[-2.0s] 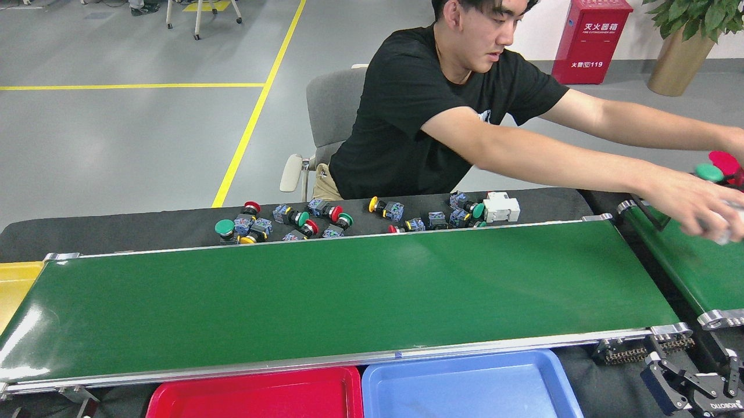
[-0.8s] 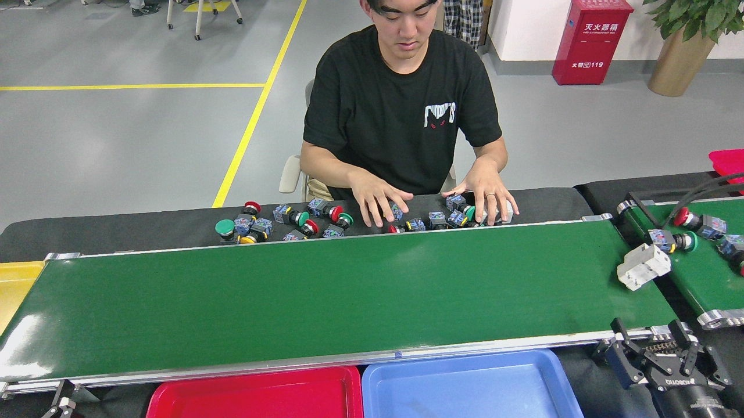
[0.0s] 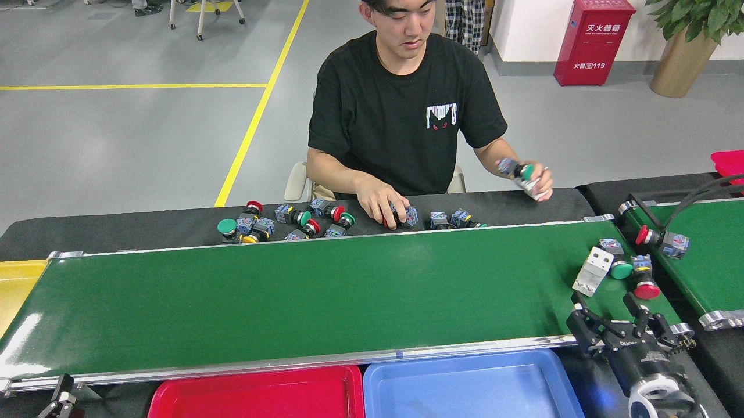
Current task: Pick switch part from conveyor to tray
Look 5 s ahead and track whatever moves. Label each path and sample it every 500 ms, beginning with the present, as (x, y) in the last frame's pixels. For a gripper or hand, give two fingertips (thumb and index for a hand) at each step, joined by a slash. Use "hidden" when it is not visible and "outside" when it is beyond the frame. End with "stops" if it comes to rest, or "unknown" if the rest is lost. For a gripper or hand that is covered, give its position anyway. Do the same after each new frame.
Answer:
white circuit breaker: (593, 271) (590, 274) (546, 305) (498, 347) hidden hidden hidden hidden hidden hidden hidden
white circuit breaker: (532, 183) hidden (724, 229) (706, 244) (683, 257) (660, 267) (638, 273) (615, 275) (605, 280) (571, 277) (521, 267)
green push-button switch: (615, 258) (607, 263) (585, 262) (560, 262) (538, 263) (520, 265) (500, 263) (472, 261) (454, 263) (421, 263) (376, 262)
red push-button switch: (644, 276) (641, 287) (617, 288) (591, 290) (568, 291) (548, 292) (527, 290) (483, 293) (364, 351) hidden hidden
red push-button switch: (661, 242) (638, 256) (616, 257) (593, 257) (572, 259) (553, 260) (532, 259) (507, 257) (495, 260) (463, 259) (416, 255)
green push-button switch: (515, 170) hidden (719, 248) (663, 258) (604, 265) (588, 267) (570, 269) (547, 270) (536, 275) (503, 273) (455, 267)
red push-button switch: (401, 217) (409, 214) (413, 216) (420, 218) (423, 217) hidden (734, 253) (724, 251) (721, 268) (664, 276) (584, 285)
red push-button switch: (438, 222) (451, 223) (450, 222) (447, 220) (445, 219) hidden (735, 228) (704, 243) (671, 272) (632, 270) (577, 258)
green push-button switch: (467, 222) (480, 223) (475, 222) (465, 221) (462, 222) hidden (739, 221) (724, 225) (718, 246) (675, 256) (623, 251)
red push-button switch: (327, 209) (341, 208) (340, 208) (338, 208) (338, 208) (341, 207) (343, 207) (343, 207) (351, 206) (419, 174) (727, 183)
green push-button switch: (339, 226) (352, 225) (352, 225) (349, 225) (350, 225) (352, 224) (355, 224) (356, 224) (362, 225) (437, 194) (738, 189)
yellow push-button switch: (391, 214) (401, 211) (403, 211) (404, 210) (401, 209) (400, 210) (401, 211) (406, 208) (390, 208) (441, 181) (721, 175)
red push-button switch: (302, 232) (315, 230) (315, 230) (312, 230) (313, 231) (315, 230) (318, 229) (320, 229) (329, 228) (320, 229) (295, 235)
green push-button switch: (293, 215) (307, 212) (307, 212) (304, 213) (304, 213) (307, 213) (309, 212) (310, 211) (323, 211) (314, 214) (289, 217)
red push-button switch: (249, 216) (263, 214) (262, 214) (260, 214) (260, 215) (263, 214) (265, 213) (266, 212) (277, 211) (266, 213) (239, 219)
yellow push-button switch: (258, 231) (272, 228) (272, 228) (269, 228) (270, 228) (272, 228) (275, 227) (276, 228) (288, 228) (280, 230) (255, 236)
green push-button switch: (229, 230) (243, 225) (243, 226) (240, 227) (241, 227) (243, 226) (245, 225) (246, 224) (258, 222) (247, 224) (221, 233)
hand on the left: (408, 204)/(405, 221) (417, 200)/(413, 217) (421, 202)/(417, 218) (424, 205)/(421, 218) (419, 204)/(419, 216) (415, 202)/(412, 213) (416, 202)/(413, 212) (361, 200)/(350, 213) (330, 202)/(319, 215) (321, 205)/(312, 216) (295, 210)/(287, 221)
hand on the right: (523, 166)/(534, 180) (736, 198)/(743, 197) (592, 208)/(618, 210) (426, 205)/(447, 226) (497, 198)/(508, 212) (667, 190)/(672, 187) (728, 186)/(743, 168) (532, 193)/(545, 194) (369, 198)/(366, 221) (426, 172)/(427, 191) (710, 179)/(737, 172)
robot's left gripper: (4, 391)/(70, 379) (28, 367)/(89, 358) (29, 368)/(90, 358) (28, 369)/(89, 359) (28, 369)/(89, 359) (28, 369)/(89, 359) (31, 369)/(91, 359) (30, 369)/(91, 359) (32, 364)/(92, 354) (54, 346)/(112, 341) (174, 297)/(223, 311)
robot's right gripper: (627, 296)/(580, 295) (593, 275)/(587, 274) (560, 289)/(559, 289) (491, 359)/(457, 395) (591, 348)/(541, 346) (596, 309)/(544, 307) (536, 273)/(510, 273) (497, 275)/(496, 275) (377, 334)/(341, 373) (419, 318)/(378, 343) (508, 289)/(460, 292)

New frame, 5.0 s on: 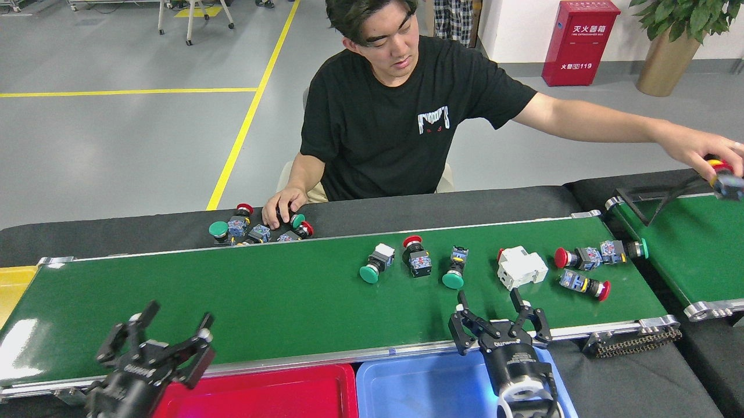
white circuit breaker: (522, 267) (499, 268) (476, 268) (445, 267) (450, 276) (446, 282) (410, 281) (385, 281) (363, 281) (336, 283) (306, 286)
green push-button switch: (377, 262) (355, 265) (332, 266) (295, 277) (286, 287) hidden hidden hidden hidden hidden hidden
red push-button switch: (416, 255) (395, 258) (373, 258) (339, 261) (345, 260) (342, 260) (306, 263) (283, 265) (261, 264) (235, 264) (212, 274)
green push-button switch: (456, 267) (433, 268) (417, 267) (390, 279) (369, 342) (343, 379) (331, 385) (329, 385) (329, 384) (327, 384) (323, 385)
red push-button switch: (585, 284) (558, 292) (533, 293) (499, 292) (505, 303) (500, 312) (464, 309) (437, 309) (410, 311) (372, 337) (325, 385)
red push-button switch: (578, 258) (556, 259) (532, 260) (499, 258) (507, 269) (507, 277) (471, 274) (445, 274) (423, 274) (398, 276) (369, 277)
green push-button switch: (623, 251) (603, 255) (581, 257) (547, 254) (558, 268) (560, 279) (523, 274) (498, 274) (475, 274) (449, 275) (421, 275)
red push-button switch: (728, 182) (678, 223) (646, 234) (603, 252) (618, 270) (622, 284) (584, 277) (559, 276) (535, 277) (510, 277) (481, 276)
green push-button switch: (738, 188) (724, 227) (691, 236) (649, 248) (651, 286) (656, 303) (617, 295) (591, 294) (567, 294) (541, 294) (511, 292)
yellow push-button switch: (722, 174) (687, 202) (664, 212) (634, 218) (646, 243) (640, 265) (601, 257) (576, 257) (555, 258) (528, 257) (500, 256)
red push-button switch: (295, 235) (299, 236) (296, 236) (348, 210) (486, 154) hidden (686, 257) (654, 269) (636, 277) (610, 276) (580, 273)
green push-button switch: (288, 217) (317, 215) (364, 214) (376, 199) (495, 154) hidden (702, 231) (677, 247) (650, 261) (628, 266) (597, 262)
red push-button switch: (239, 219) (239, 219) (235, 221) (233, 231) (258, 230) hidden hidden hidden (733, 200) (708, 239) (660, 250)
yellow push-button switch: (255, 236) (255, 236) (252, 236) (245, 239) (322, 212) (509, 170) (679, 173) (721, 186) hidden (729, 225) (690, 226)
green push-button switch: (221, 233) (221, 233) (219, 233) (206, 239) (237, 230) (259, 223) (243, 227) (241, 228) (242, 228) (243, 227) (384, 200)
hand on the left: (294, 210)/(286, 221) (325, 209)/(320, 220) (259, 218)/(220, 224) (259, 241)/(232, 245) (332, 211)/(309, 219) (511, 162)/(499, 179) (669, 175)/(676, 190) (714, 195)/(738, 199) (627, 198)/(632, 192) (337, 206)/(329, 212) (388, 199)/(380, 192)
hand on the right: (713, 180)/(739, 173) (610, 143)/(640, 147) (335, 206)/(348, 224) (349, 199)/(356, 214) (474, 145)/(485, 163) outside (428, 182)/(424, 194) outside outside outside outside
robot's left gripper: (170, 299)/(219, 312) (277, 268)/(319, 284) (300, 270)/(340, 285) (296, 277)/(297, 277) (288, 339)/(309, 362) (225, 345)/(269, 372) (138, 361)/(192, 368) (235, 283)/(282, 290) (222, 275)/(267, 279) (212, 278)/(256, 281) (208, 268)/(214, 268)
robot's right gripper: (510, 290)/(462, 293) (450, 267)/(407, 273) (419, 264)/(418, 264) (387, 259)/(386, 260) (399, 332)/(361, 372) (417, 326)/(376, 359) (533, 355)/(482, 359) (479, 308)/(437, 327) (402, 304)/(393, 309) (383, 313)/(382, 314) (328, 363)/(299, 416)

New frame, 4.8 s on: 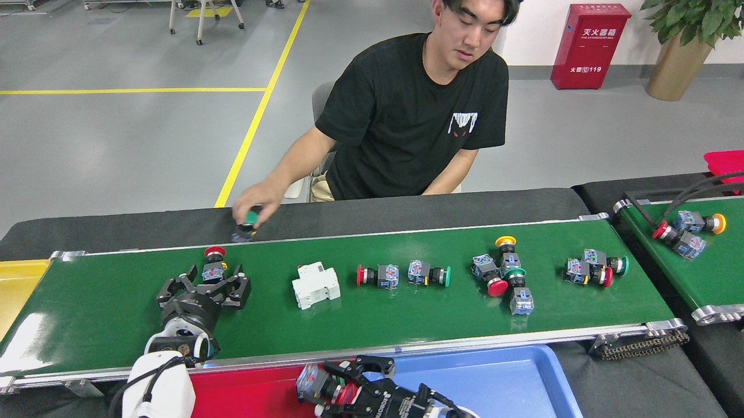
white circuit breaker: (315, 286) (290, 288) (266, 290) (252, 289) (235, 288) (205, 292) (187, 289) (187, 281) (215, 272) (273, 284) (368, 348)
red push-button switch: (214, 267) (209, 286) hidden hidden hidden hidden hidden hidden hidden hidden hidden
red push-button switch: (378, 276) (352, 279) (330, 281) (316, 281) (297, 281) (269, 283) (243, 286) (231, 291) (217, 295) (188, 300) (154, 308)
green push-button switch: (429, 274) (405, 276) (383, 278) (369, 280) (351, 280) (323, 281) (297, 283) (280, 286) (263, 287) (235, 291) (202, 297)
red push-button switch: (489, 275) (465, 277) (444, 280) (431, 282) (413, 282) (382, 279) (355, 279) (335, 280) (314, 282) (286, 285) (256, 290)
green push-button switch: (520, 291) (494, 294) (472, 297) (458, 299) (437, 294) (382, 305) (311, 350) (281, 378) (273, 382) (248, 398) (238, 405)
yellow push-button switch: (508, 255) (485, 257) (465, 259) (452, 261) (434, 259) (406, 261) (381, 262) (362, 263) (342, 265) (315, 267) (285, 271)
red push-button switch: (588, 273) (565, 274) (545, 277) (532, 281) (514, 283) (485, 283) (458, 284) (438, 286) (418, 288) (390, 290) (361, 292)
green push-button switch: (606, 262) (581, 262) (562, 267) (552, 270) (533, 273) (505, 272) (479, 272) (459, 274) (439, 276) (412, 277) (383, 279)
red push-button switch: (679, 239) (625, 270) (601, 277) (589, 282) (571, 285) (542, 284) (516, 284) (496, 286) (475, 288) (448, 290) (419, 291)
yellow push-button switch: (700, 222) (672, 233) (605, 233) (579, 239) (563, 241) (536, 240) (512, 240) (494, 242) (476, 244) (450, 245) (422, 245)
green push-button switch: (246, 225) (644, 153) (707, 206) (693, 226) (670, 246) (629, 253) (599, 256) (582, 259) (563, 262) (537, 262) (509, 260)
hand on the left: (256, 225)/(241, 222) (637, 148)/(643, 136) (540, 141)/(544, 145) outside outside outside outside outside outside outside outside
robot's left gripper: (206, 268)/(228, 268) (217, 291)/(221, 292) (239, 391)/outside (123, 378)/(178, 389) (142, 313)/(188, 328) (167, 303)/(208, 316) (157, 288)/(196, 294) (188, 298)/(191, 299) (226, 283)/(228, 284) (244, 290)/(247, 291) (386, 364)/(403, 383)
robot's right gripper: (336, 359)/(306, 409) (442, 319)/(397, 339) (543, 343)/(490, 344) (472, 307)/(424, 317) (435, 286)/(411, 291) (396, 283)/(393, 284) (293, 355)/(251, 401) (305, 346)/(263, 390) (316, 349)/(274, 394) (368, 322)/(322, 356) (584, 329)/(530, 330)

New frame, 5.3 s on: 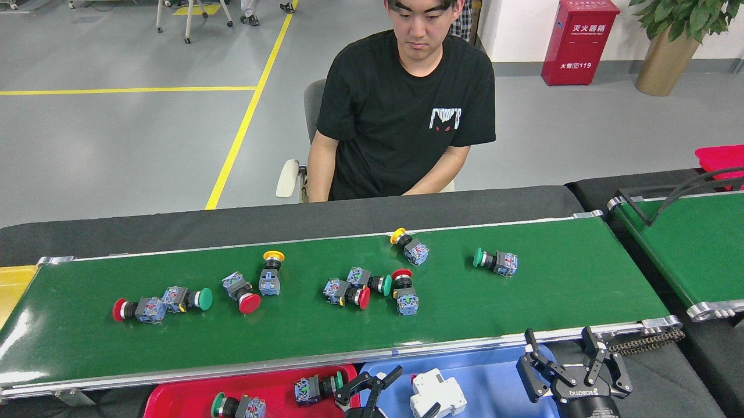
white circuit breaker: (437, 395) (456, 402) (463, 403) (464, 403) (458, 402) (438, 400) (430, 396) (430, 396) (431, 398) (436, 399) (450, 402)
green push-button switch: (319, 388) (335, 383) (342, 381) (345, 379) (339, 379) (319, 384) (310, 387) (308, 389) (309, 391) (314, 390) (328, 386)
red push-button switch: (138, 310) (141, 297) (131, 290) (113, 286) (83, 291) (26, 313) hidden hidden hidden hidden hidden
green push-button switch: (187, 300) (188, 289) (177, 283) (160, 280) (130, 285) (71, 306) (31, 317) (5, 324) hidden hidden (7, 308)
red push-button switch: (241, 293) (240, 285) (228, 281) (209, 279) (182, 279) (136, 290) (130, 285) (134, 294) (220, 397) (224, 397) (240, 392)
green push-button switch: (238, 408) (256, 398) (264, 393) (267, 389) (261, 391) (239, 402) (228, 407) (226, 410) (227, 411) (236, 410) (251, 405)
yellow push-button switch: (271, 273) (270, 267) (258, 265) (239, 262) (210, 264) (158, 273) (145, 265) (129, 266) (109, 268) (91, 267) (97, 255)
red push-button switch: (346, 294) (343, 293) (329, 291) (307, 289) (278, 291) (228, 302) (193, 309) (180, 314) (157, 318) (135, 318) (135, 306)
green push-button switch: (369, 281) (366, 281) (353, 280) (332, 279) (303, 281) (252, 289) (219, 296) (199, 298) (177, 301) (156, 302) (156, 292)
red push-button switch: (405, 291) (400, 294) (386, 295) (364, 294) (335, 294) (285, 300) (252, 306) (227, 310) (205, 313) (184, 315) (180, 306)
yellow push-button switch: (409, 246) (409, 248) (398, 248) (379, 248) (351, 249) (303, 254) (270, 259) (245, 262) (226, 266) (207, 266) (207, 259)
green push-button switch: (495, 261) (496, 269) (484, 272) (466, 268) (437, 270) (316, 350) (269, 404) (265, 411) (267, 413) (289, 413) (303, 411)
robot's left gripper: (395, 371)/(438, 414) (162, 364)/(217, 369) (153, 336)/(207, 341) (197, 282)/(242, 283) (173, 283)/(217, 281) (131, 293)/(178, 286) (136, 282)/(149, 279) (137, 298)/(142, 297) (195, 401)/outside (47, 416)/(108, 408) (92, 339)/(146, 343)
robot's right gripper: (587, 331)/(534, 332) (559, 285)/(515, 296) (525, 267)/(487, 282) (470, 268)/(461, 272) (445, 262)/(444, 262) (325, 333)/(303, 385) (373, 285)/(341, 324) (566, 288)/(521, 292) (598, 293)/(551, 295) (581, 306)/(533, 311) (583, 313)/(532, 317)

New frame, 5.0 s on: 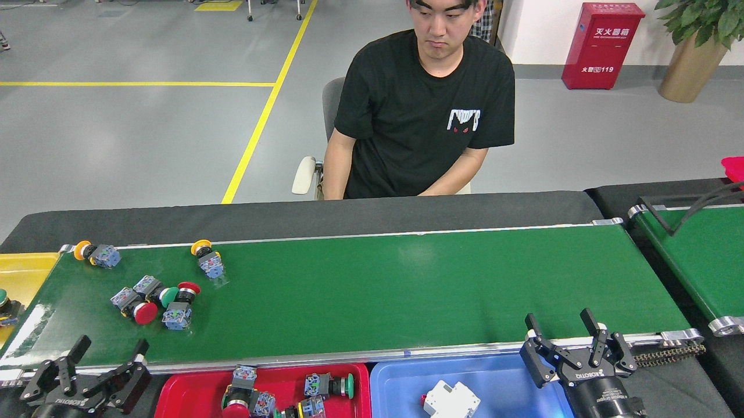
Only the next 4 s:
yellow push-button switch: (98, 254) (71, 258) (41, 266) (15, 287) (9, 295) (13, 292) (20, 288) stops
red push-button switch: (135, 305) (105, 310) (75, 310) (40, 318) hidden (2, 316) (5, 314) stops
green push-button switch: (156, 291) (127, 295) (101, 295) (100, 295) (180, 356) (212, 393) (132, 413) (59, 398) (32, 390)
red push-button switch: (180, 305) (153, 309) (124, 310) (124, 306) (201, 372) (236, 410) hidden hidden hidden
yellow push-button switch: (207, 259) (180, 261) (154, 265) (133, 266) (112, 266) (95, 266) (78, 262) (59, 262) (43, 274)
robot's left gripper: (96, 337)/(149, 342) (119, 320)/(167, 322) (114, 308)/(148, 305) (122, 296)/(131, 295) (200, 350)/(209, 353) (229, 409)/outside (122, 417)/outside (82, 402)/(137, 410) (63, 389)/(121, 395)
robot's right gripper: (583, 313)/(533, 318) (581, 322)/(530, 327) (574, 330)/(525, 337) (574, 330)/(525, 337) (574, 327)/(525, 335) (580, 329)/(530, 336) stops

